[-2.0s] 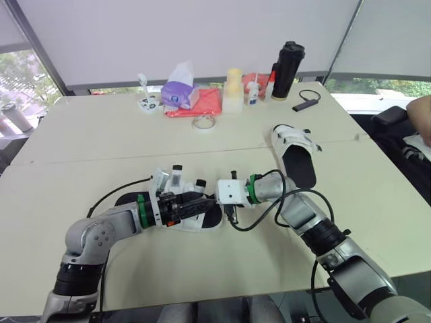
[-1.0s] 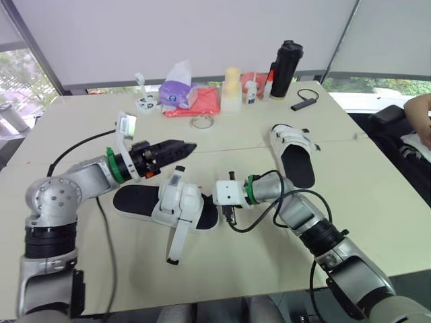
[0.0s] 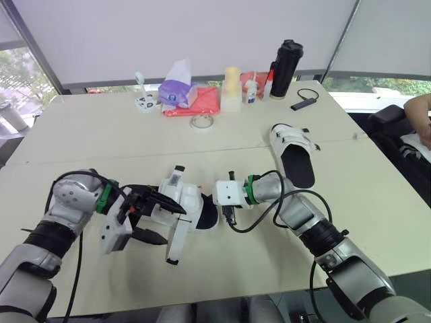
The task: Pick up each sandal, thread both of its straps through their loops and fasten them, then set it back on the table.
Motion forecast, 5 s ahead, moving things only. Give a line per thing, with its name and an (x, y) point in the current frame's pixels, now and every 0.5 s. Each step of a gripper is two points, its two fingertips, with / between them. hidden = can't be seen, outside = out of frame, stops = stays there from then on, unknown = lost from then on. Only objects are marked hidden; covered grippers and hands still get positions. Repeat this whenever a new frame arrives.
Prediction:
left gripper: (187, 213)/(168, 242) (182, 225)/(164, 248) (196, 225)/(182, 248) (192, 248)/(181, 261) (197, 220)/(195, 224) (202, 192)/(201, 195) (202, 189)/(201, 191) (201, 193)/(200, 195) (201, 193)/(203, 202) (201, 190)/(210, 210) (200, 185)/(210, 210)
right gripper: (205, 197)/(206, 201) (205, 197)/(206, 201) (205, 197)/(206, 201) (205, 197)/(207, 201) (205, 198)/(207, 201) (205, 199)/(206, 203) (205, 200)/(206, 204) (207, 204)/(208, 207) (208, 208)/(209, 212) (208, 212)/(209, 215) (207, 214)/(209, 217)

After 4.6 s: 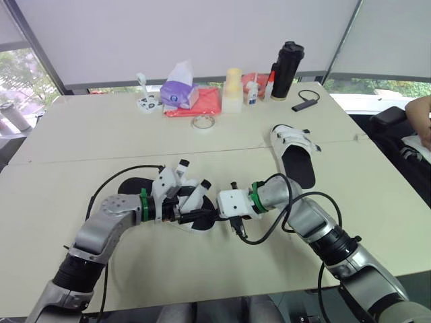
left gripper: (201, 189)/(211, 212) (200, 184)/(209, 209) (199, 179)/(207, 206) (198, 176)/(203, 204) (196, 174)/(198, 202) (197, 177)/(196, 196) (203, 182)/(202, 185) stops

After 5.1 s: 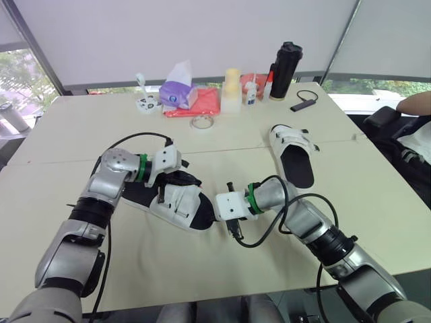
left gripper: (201, 182)/(200, 184) (201, 176)/(201, 182) (200, 170)/(202, 180) (196, 162)/(199, 172) (179, 153)/(184, 164) (165, 161)/(167, 174) (169, 175)/(169, 186) (173, 176)/(171, 187) (162, 167)/(160, 190) (175, 167)/(171, 189) (187, 175)/(180, 190)
right gripper: (206, 216)/(207, 219) (206, 215)/(208, 218) (207, 215)/(208, 218) (206, 215)/(207, 218) (205, 215)/(206, 218) (205, 215)/(206, 218) (205, 215)/(207, 218) (206, 215)/(207, 218) (205, 215)/(206, 218) (208, 214)/(209, 217) (217, 210)/(218, 213)

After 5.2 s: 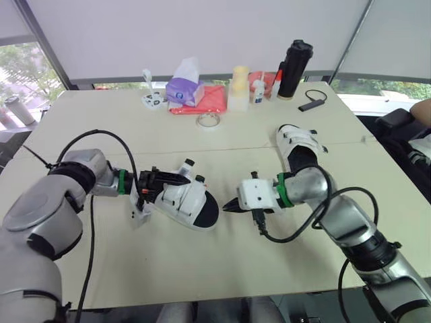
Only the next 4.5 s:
white sandal with black insole: (173, 197) (174, 201) (172, 184) (164, 173) (157, 161) (152, 155) (151, 155) (153, 156) stops
left gripper: (191, 181)/(182, 191) (193, 196)/(187, 201) (189, 177)/(185, 182) (175, 158)/(173, 164) (162, 139)/(162, 146) (151, 129)/(155, 137) (146, 127)/(154, 139) (143, 129)/(156, 146) (148, 153)/(165, 172) (171, 173)/(186, 197)
right gripper: (222, 208)/(223, 210) (229, 207)/(230, 209) (228, 208)/(229, 210) (225, 207)/(226, 209) (222, 205)/(223, 208) (220, 205)/(220, 207) (219, 205)/(220, 207) (219, 205)/(220, 207) (225, 200)/(225, 202) (244, 185)/(245, 188)

